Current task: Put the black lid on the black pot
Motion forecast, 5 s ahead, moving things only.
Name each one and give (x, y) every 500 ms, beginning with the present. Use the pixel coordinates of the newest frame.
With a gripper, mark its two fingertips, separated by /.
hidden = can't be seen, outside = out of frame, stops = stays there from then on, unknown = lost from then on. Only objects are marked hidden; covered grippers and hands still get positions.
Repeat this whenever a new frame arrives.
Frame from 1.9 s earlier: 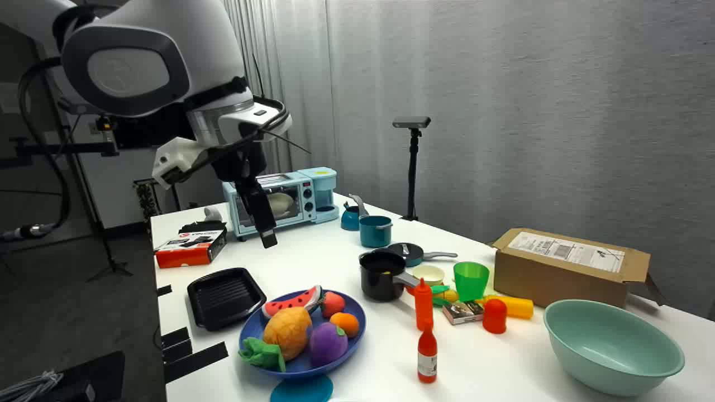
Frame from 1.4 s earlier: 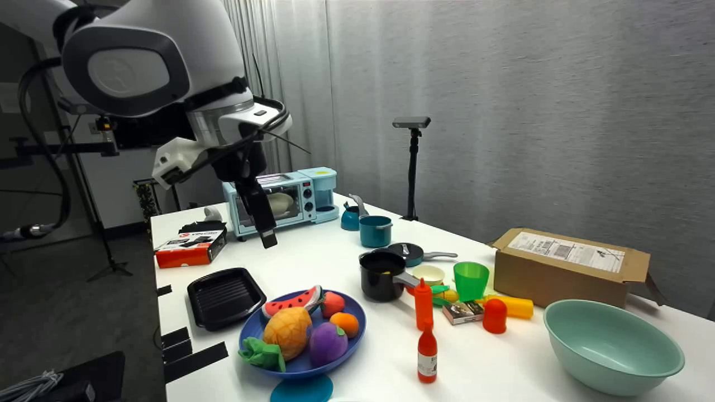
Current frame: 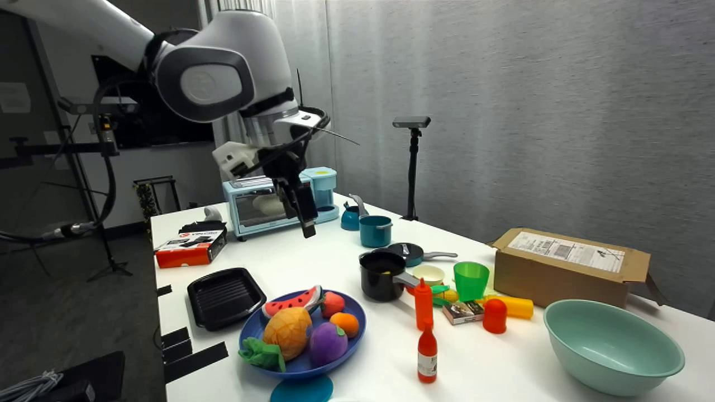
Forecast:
gripper: (309, 235)/(293, 218) (347, 225)/(331, 212) (362, 225)/(349, 212) (364, 225)/(351, 212) (374, 233)/(367, 218) (374, 243)/(370, 227) (379, 247)/(375, 230) (376, 258)/(372, 241) (381, 256)/(376, 238) (377, 259)/(374, 243) (381, 253)/(379, 247)

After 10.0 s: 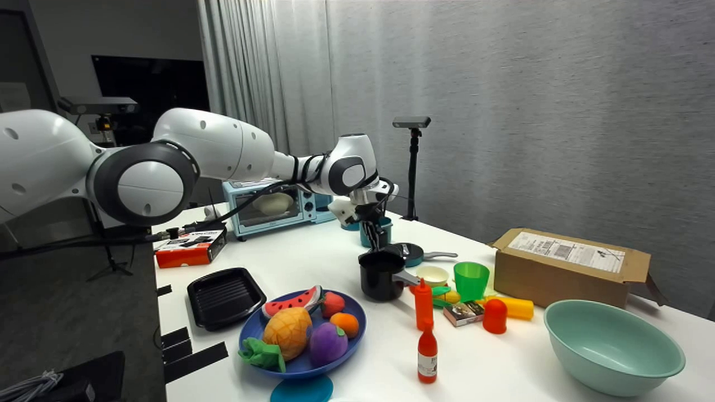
black lid with gray handle: (385, 260) (385, 258) (380, 238) (379, 221) (384, 217) (394, 228) (389, 251) (388, 261) (390, 261) (384, 257) (375, 256)
gripper: (382, 256)/(376, 251) (381, 255)/(376, 251) (375, 232)/(369, 229) (374, 215)/(367, 213) (380, 206)/(372, 204) (390, 221)/(383, 219) (386, 245)/(379, 243) (384, 253)/(377, 250) (387, 254)/(380, 251) (385, 250)/(378, 246) (365, 250)/(359, 246)

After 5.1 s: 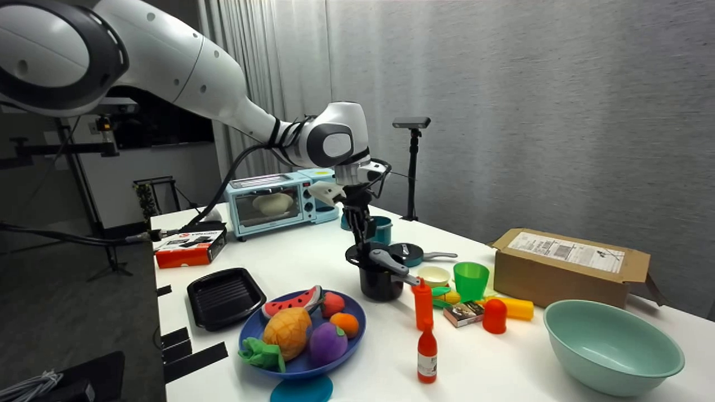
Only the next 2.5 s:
black lid with gray handle: (372, 256) (378, 259) (384, 261) stops
gripper: (367, 250)/(361, 246) (383, 255)/(377, 251) (379, 256)/(374, 252) (385, 255)/(379, 251) (381, 253)/(375, 248) (373, 251)/(367, 247)

